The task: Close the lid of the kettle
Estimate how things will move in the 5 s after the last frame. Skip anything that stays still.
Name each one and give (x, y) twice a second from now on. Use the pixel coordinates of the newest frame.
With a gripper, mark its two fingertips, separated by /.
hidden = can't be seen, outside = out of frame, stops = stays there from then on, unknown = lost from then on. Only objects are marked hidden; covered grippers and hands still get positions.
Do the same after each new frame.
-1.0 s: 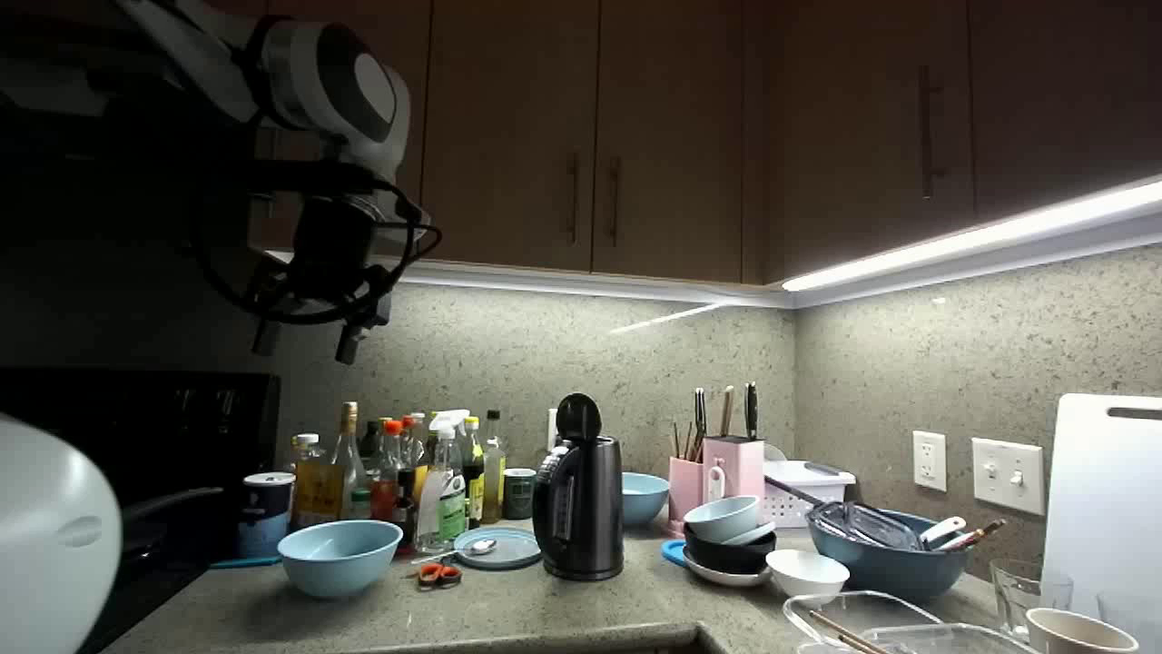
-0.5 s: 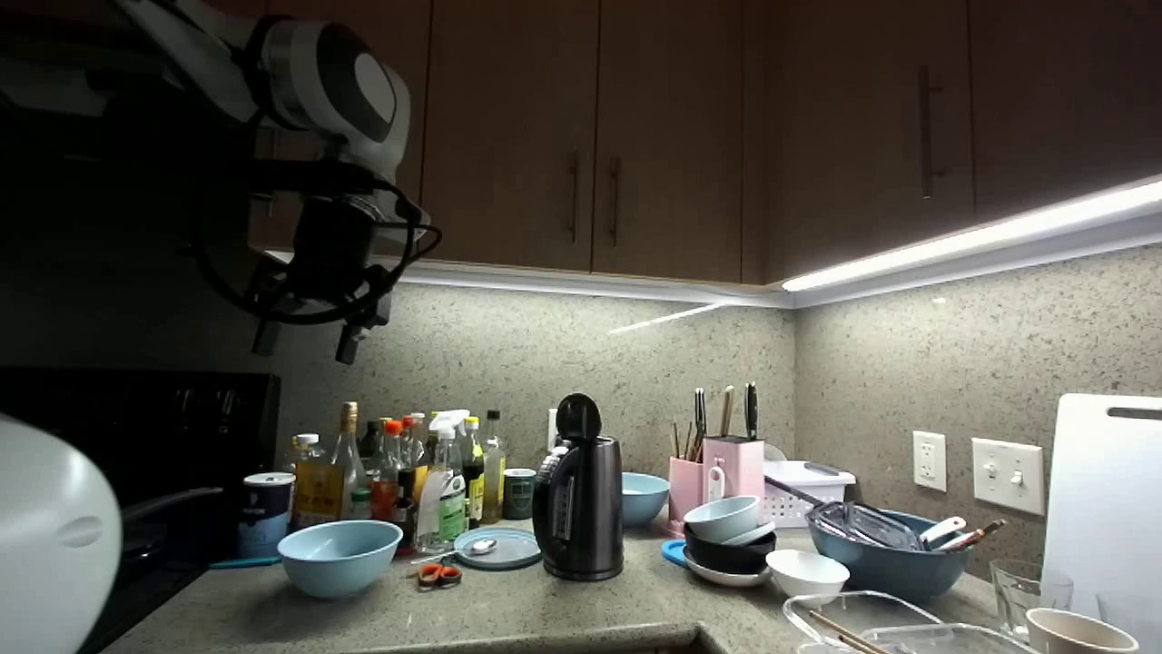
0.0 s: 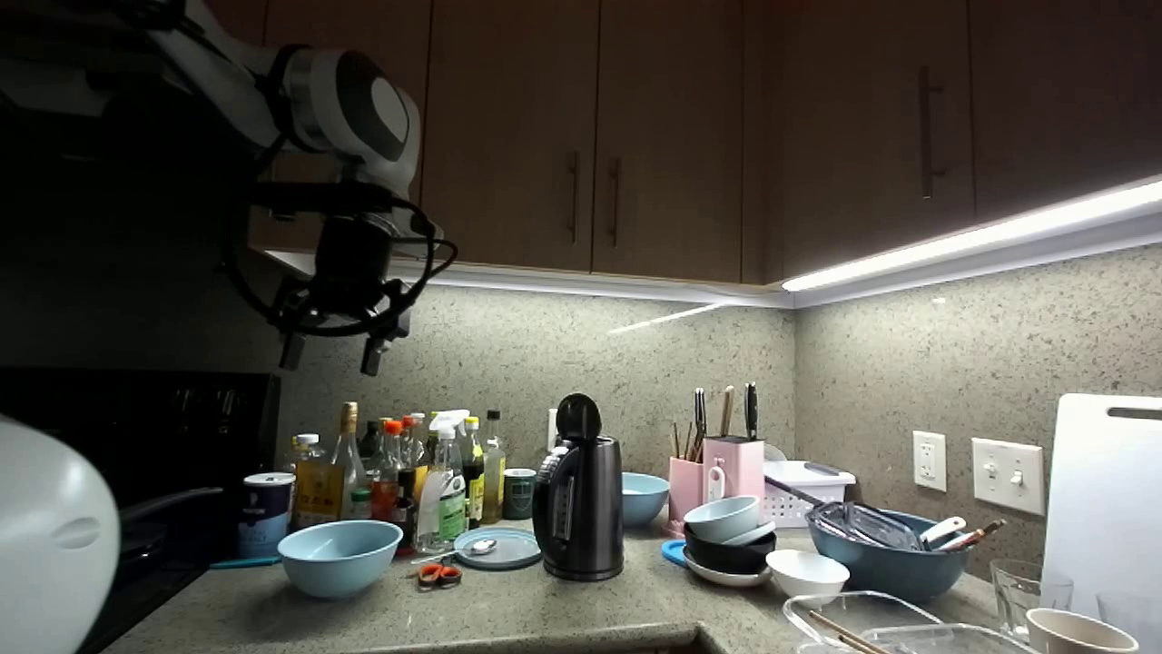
gripper: (365, 374)/(291, 371) (472, 393)/(410, 399) (484, 396)/(425, 402) (524, 414)/(476, 417) (570, 418)/(529, 428) (593, 408)/(554, 418) (601, 406)/(564, 418) (607, 392)/(573, 405) (606, 419)/(572, 427) (603, 428)/(570, 434) (610, 410)/(581, 414)

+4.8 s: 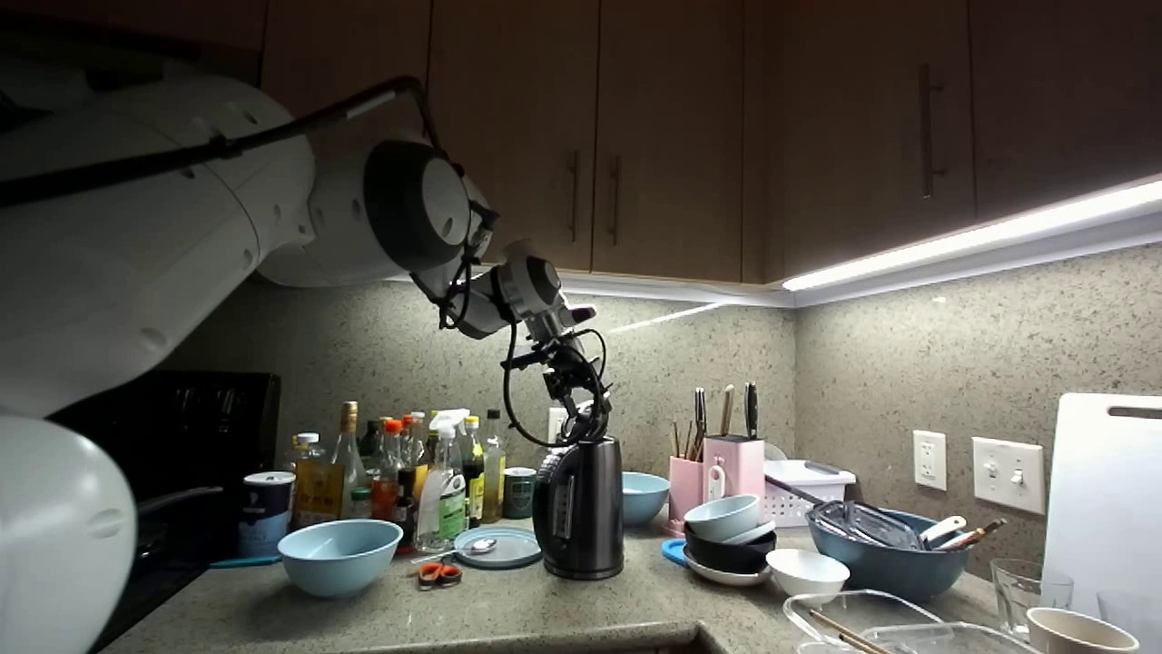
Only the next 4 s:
gripper: (606, 414)/(576, 418) (624, 416)/(596, 420) (629, 434)/(602, 439) (626, 449)/(596, 453) (626, 455)/(594, 455) (580, 422)/(548, 425) (560, 381)/(528, 385) (541, 342)/(509, 344) (537, 326)/(505, 329)

